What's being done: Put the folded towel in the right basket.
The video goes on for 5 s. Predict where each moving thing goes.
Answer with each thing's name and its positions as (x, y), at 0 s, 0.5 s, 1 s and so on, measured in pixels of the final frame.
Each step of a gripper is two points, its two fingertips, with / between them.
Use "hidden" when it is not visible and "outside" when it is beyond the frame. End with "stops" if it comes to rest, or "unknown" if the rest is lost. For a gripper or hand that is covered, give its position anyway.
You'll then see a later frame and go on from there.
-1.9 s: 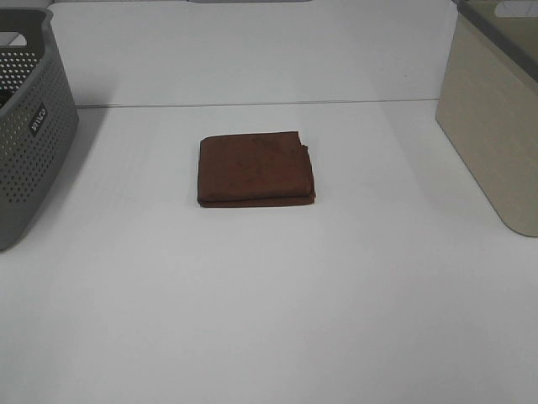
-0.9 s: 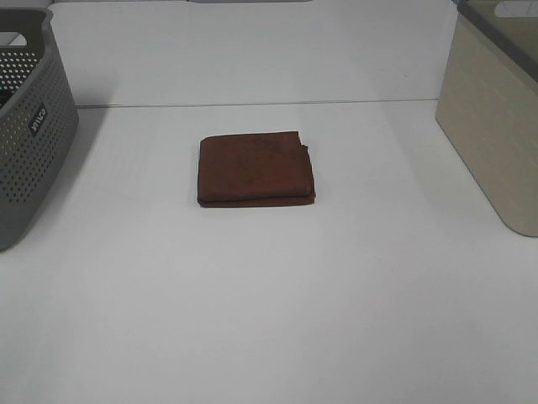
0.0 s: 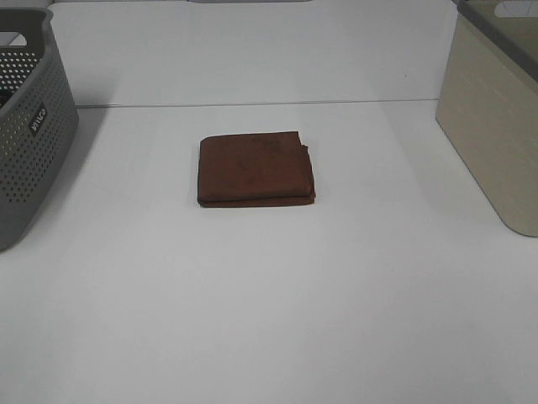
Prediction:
folded brown towel: (256, 170) (256, 170) (256, 170) (256, 170) (256, 170) (256, 170) (256, 170) (256, 170) (256, 170) (255, 169) (276, 129)
black robot gripper: outside outside outside outside outside outside (339, 42)/(391, 45) (283, 130)/(328, 140) (280, 149)/(320, 162) (274, 160)/(300, 169) (288, 119)/(296, 120)

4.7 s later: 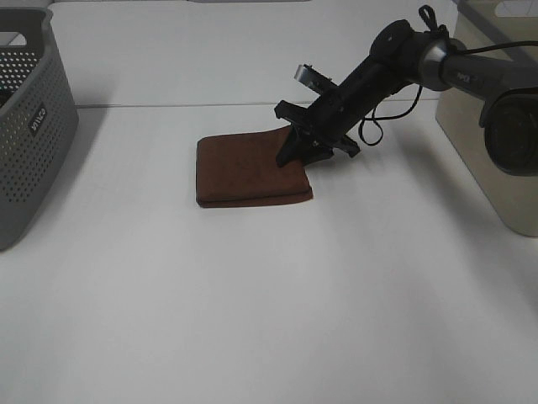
folded brown towel: (253, 168) (287, 109) (331, 31) hidden (536, 2) hidden hidden hidden hidden hidden hidden
black robot gripper: (280, 165)/(289, 167) (293, 96)/(300, 97) outside outside outside outside outside outside outside outside outside

